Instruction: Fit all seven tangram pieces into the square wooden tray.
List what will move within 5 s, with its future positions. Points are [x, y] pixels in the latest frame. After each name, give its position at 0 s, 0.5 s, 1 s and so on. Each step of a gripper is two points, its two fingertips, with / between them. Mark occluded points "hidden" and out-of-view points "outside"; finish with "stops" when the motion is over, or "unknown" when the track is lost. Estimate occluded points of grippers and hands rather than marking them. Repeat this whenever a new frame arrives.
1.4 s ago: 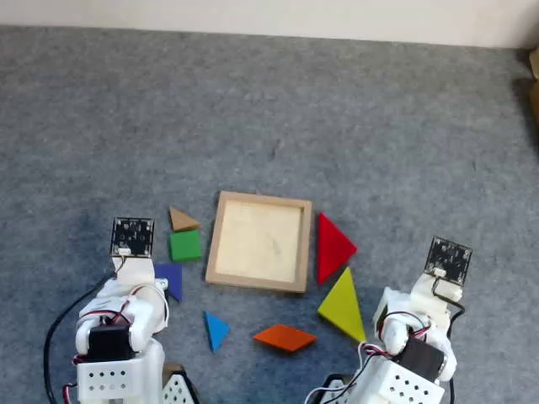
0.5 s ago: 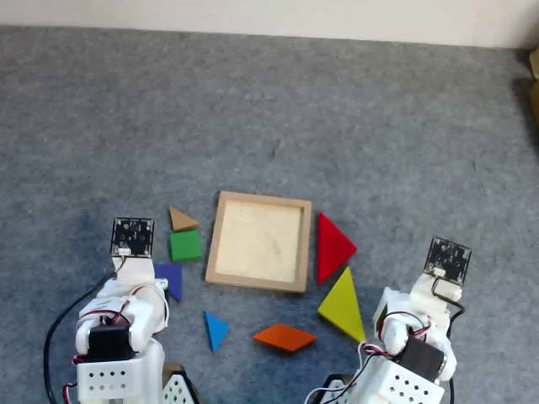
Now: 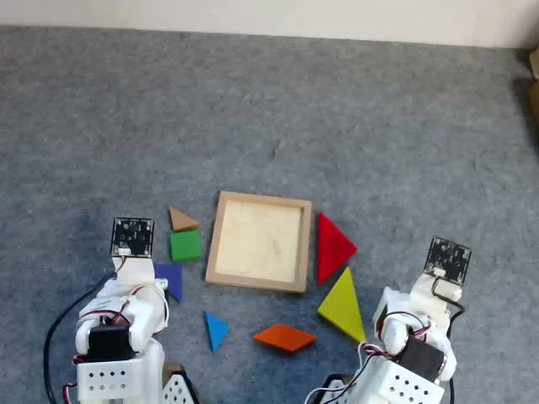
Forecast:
red large triangle: [334, 248] [334, 248] [334, 248] [334, 248] [334, 248] [334, 248] [334, 248] [334, 248] [332, 244] [329, 235] [329, 230]
right gripper: [394, 303]/[403, 306] [392, 284]/[401, 287] [389, 266]/[400, 267] [381, 250]/[393, 250] [350, 245]/[367, 244] [323, 242]/[349, 240] [320, 249]/[355, 245] [320, 251]/[355, 246] [320, 249]/[353, 242] [319, 238]/[351, 231] [317, 231]/[350, 223]

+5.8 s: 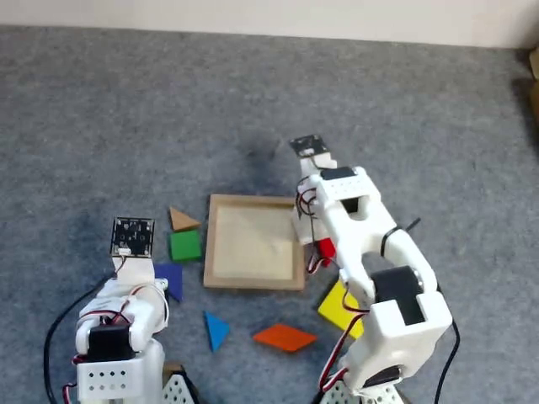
red large triangle: [329, 230] [329, 230] [330, 228] [320, 223] [282, 226] [256, 239] [267, 242] [267, 242] [259, 242] [229, 242] [229, 242]
right gripper: [316, 236]/[349, 224] [317, 236]/[348, 223] [317, 231]/[348, 220] [306, 225]/[338, 215] [269, 228]/[301, 218] [240, 235]/[272, 224] [241, 221]/[271, 209] [278, 234]/[297, 226] [264, 248]/[280, 241] [236, 251]/[250, 243] [235, 244]/[248, 236]

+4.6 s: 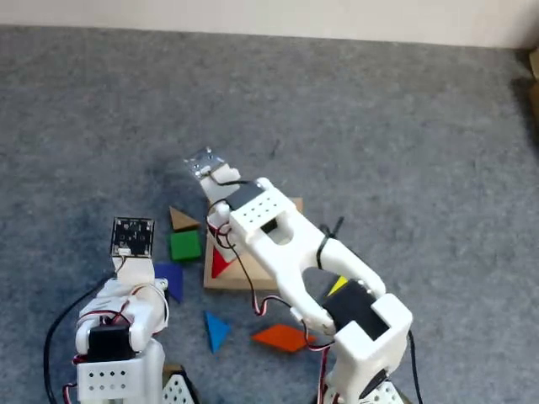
yellow large triangle: [344, 306] [344, 306] [344, 306] [344, 306] hidden hidden hidden [344, 301] [343, 297] [342, 294] hidden
right gripper: [234, 251]/[248, 243] [235, 242]/[248, 234] [265, 237]/[282, 228] [306, 279]/[330, 270] [318, 306]/[347, 294] [321, 318]/[353, 304] [322, 316]/[354, 302] [327, 312]/[358, 300] [326, 303]/[357, 293] [324, 295]/[356, 287] [318, 295]/[353, 288]

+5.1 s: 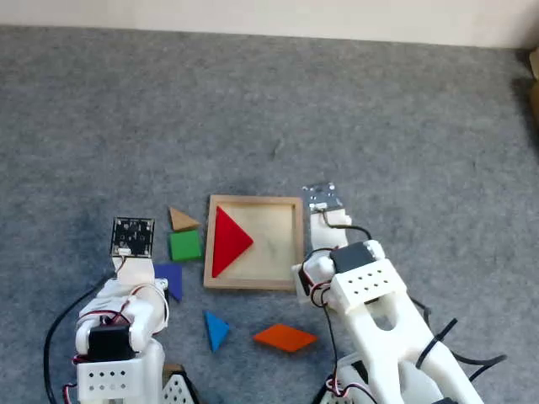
yellow large triangle: hidden [342, 293] [342, 293] [342, 293] [342, 293] [342, 293] [341, 292] [339, 266] [328, 236] [314, 213] [300, 191]
right gripper: [318, 295]/[353, 289] [318, 281]/[353, 276] [318, 283]/[354, 278] [320, 294]/[356, 288] [321, 296]/[356, 290] [323, 297]/[356, 290] [325, 296]/[354, 287] [323, 272]/[352, 262] [315, 245]/[339, 231] [304, 227]/[321, 205] [293, 208]/[303, 180]

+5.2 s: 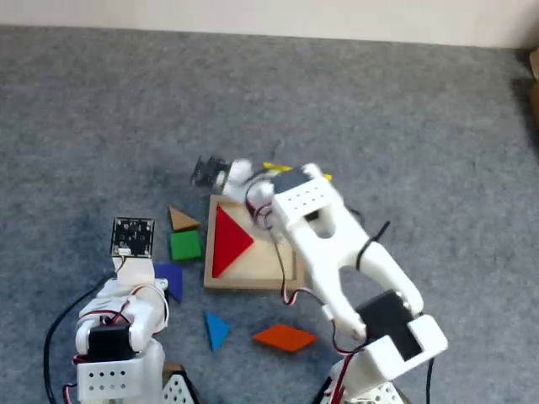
yellow large triangle: [295, 182] [296, 178] [296, 177] [296, 176] [296, 176] [292, 182] [281, 198] [271, 213] [272, 215] [272, 216] [262, 216]
right gripper: [288, 200]/[296, 170] [289, 189]/[315, 171] [292, 198]/[317, 182] [296, 220]/[316, 205] [292, 199]/[312, 184] [289, 195]/[308, 179] [281, 214]/[299, 197] [274, 233]/[291, 215] [277, 226]/[291, 210] [280, 218]/[292, 206] [259, 226]/[269, 215]

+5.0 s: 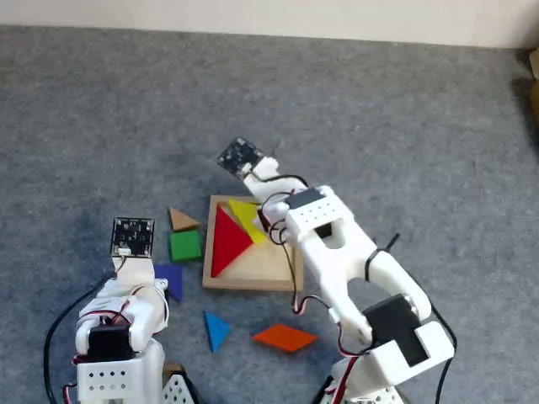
orange parallelogram: [285, 338] [285, 338] [285, 338] [285, 338] hidden hidden [291, 321] [283, 276] [276, 237] [262, 260] hidden
right gripper: [259, 226]/[269, 215] [252, 226]/[261, 216] [266, 254]/[276, 242] [279, 315]/[293, 296] [276, 350]/[290, 326] [279, 349]/[292, 327] [286, 332]/[296, 311] [277, 287]/[289, 266] [269, 247]/[282, 228] [259, 272]/[265, 250] [255, 280]/[258, 258]

